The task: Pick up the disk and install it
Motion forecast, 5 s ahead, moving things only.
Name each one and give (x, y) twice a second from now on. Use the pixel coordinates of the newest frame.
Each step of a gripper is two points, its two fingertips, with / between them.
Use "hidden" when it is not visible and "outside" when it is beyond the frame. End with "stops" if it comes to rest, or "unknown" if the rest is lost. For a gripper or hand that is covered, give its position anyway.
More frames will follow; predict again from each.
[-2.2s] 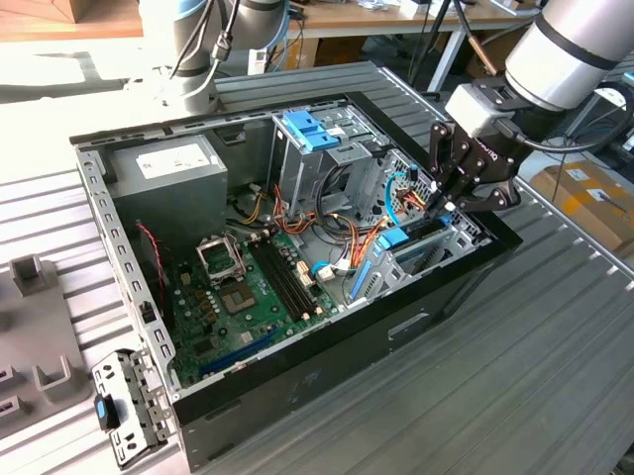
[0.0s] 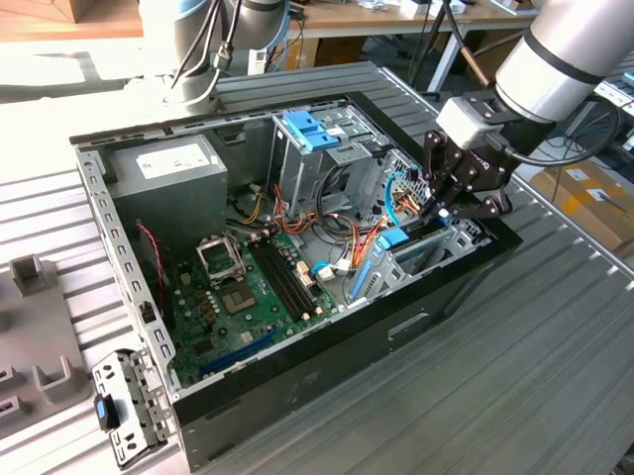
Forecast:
gripper: (426, 214)/(430, 218) (423, 210)/(433, 223) (425, 206)/(435, 218) (432, 193)/(443, 206) (435, 198)/(436, 199) (432, 202)/(432, 203) (428, 207)/(429, 207) (426, 210)/(426, 211) (424, 214)/(424, 215) (428, 205)/(429, 206) (437, 197)/(437, 198)

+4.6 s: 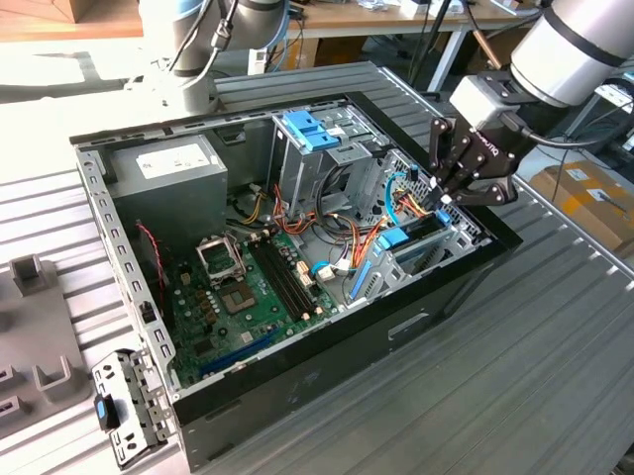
gripper: (430, 203)/(431, 204) (438, 195)/(439, 195) (443, 187)/(443, 187) (443, 186)/(443, 187) (443, 186)/(443, 187) (443, 186)/(443, 187) (443, 164)/(458, 185) (444, 161)/(460, 182) (442, 160)/(458, 181) (435, 155)/(450, 175) (428, 155)/(443, 175)

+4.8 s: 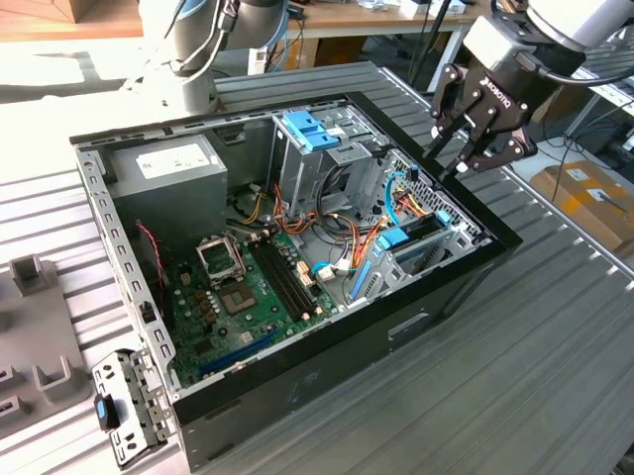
gripper: (430, 154)/(446, 175) (423, 155)/(438, 175) (414, 160)/(428, 179) (409, 163)/(423, 182) (404, 167)/(418, 185) (400, 168)/(414, 187) (401, 167)/(414, 185) (405, 158)/(419, 177) (408, 151)/(423, 169) (416, 158)/(432, 175) (421, 164)/(438, 180)

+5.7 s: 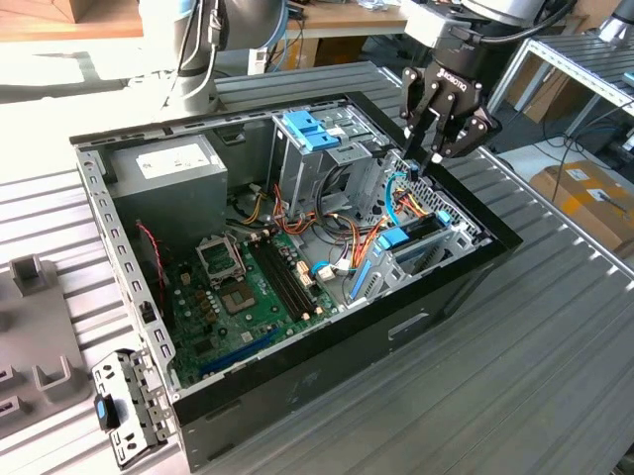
gripper: (409, 156)/(425, 172) (406, 159)/(423, 174) (407, 164)/(424, 179) (416, 172)/(434, 186) (419, 178)/(438, 190) (418, 180)/(437, 192) (420, 182)/(434, 191) (425, 186)/(429, 188) (425, 186)/(429, 188) (425, 186)/(428, 188) (414, 190)/(418, 193)

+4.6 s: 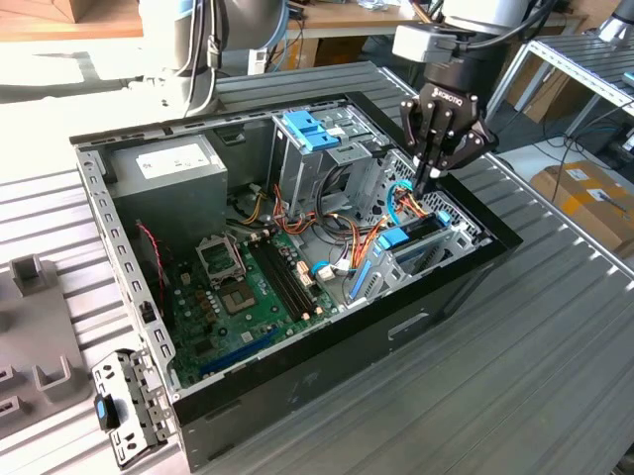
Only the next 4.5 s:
blue SATA cable: (396, 196) (391, 198) (386, 199) (381, 201) (376, 203) (374, 201) (371, 199) (369, 197) stops
gripper: (423, 187)/(426, 189) (412, 191)/(416, 193) (398, 197)/(401, 199) (392, 199)/(396, 201) (386, 194)/(389, 197) (376, 186)/(379, 189) (374, 184)/(377, 187) (372, 181)/(375, 185) (370, 180)/(373, 183) (366, 174)/(369, 178)

